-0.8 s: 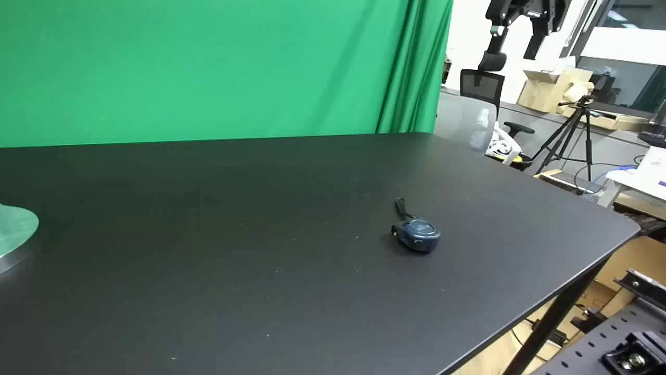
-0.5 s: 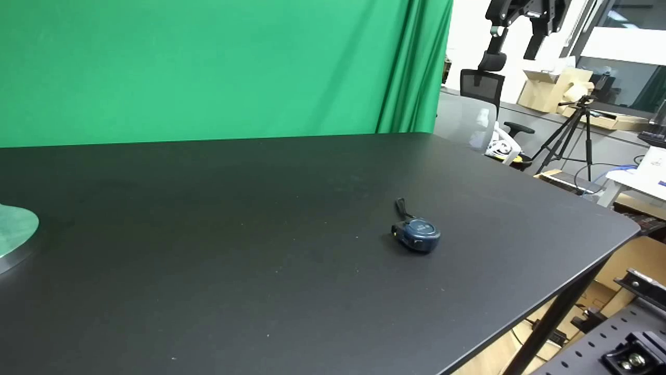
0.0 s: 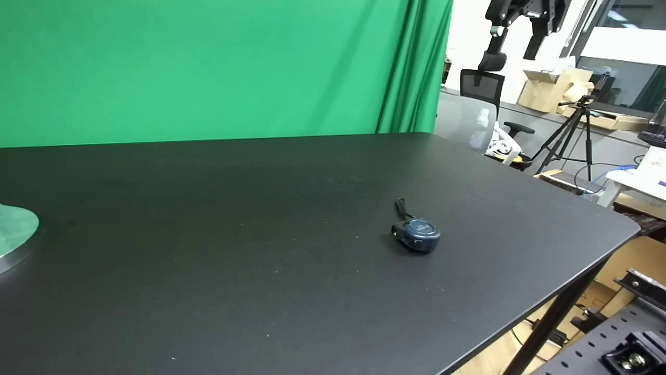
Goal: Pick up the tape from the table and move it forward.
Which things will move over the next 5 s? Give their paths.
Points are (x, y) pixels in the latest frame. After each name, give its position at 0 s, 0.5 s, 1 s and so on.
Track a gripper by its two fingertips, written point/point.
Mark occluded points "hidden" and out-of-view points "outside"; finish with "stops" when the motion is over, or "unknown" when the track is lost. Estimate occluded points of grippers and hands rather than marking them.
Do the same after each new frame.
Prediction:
dark blue tape measure: (416, 233) (416, 233) (416, 233) (416, 233) (416, 233) (418, 233) (416, 225) (399, 198) (383, 184) (373, 188) (367, 190)
gripper: (527, 59)/(495, 54) (500, 81)/(469, 84) (458, 133)/(429, 142) (432, 189)/(399, 199) (431, 216)/(399, 231) (435, 227)/(408, 242) (427, 228)/(406, 240) (406, 195)/(385, 205) (390, 180)/(370, 190) (381, 187)/(361, 196) (380, 182)/(354, 195)

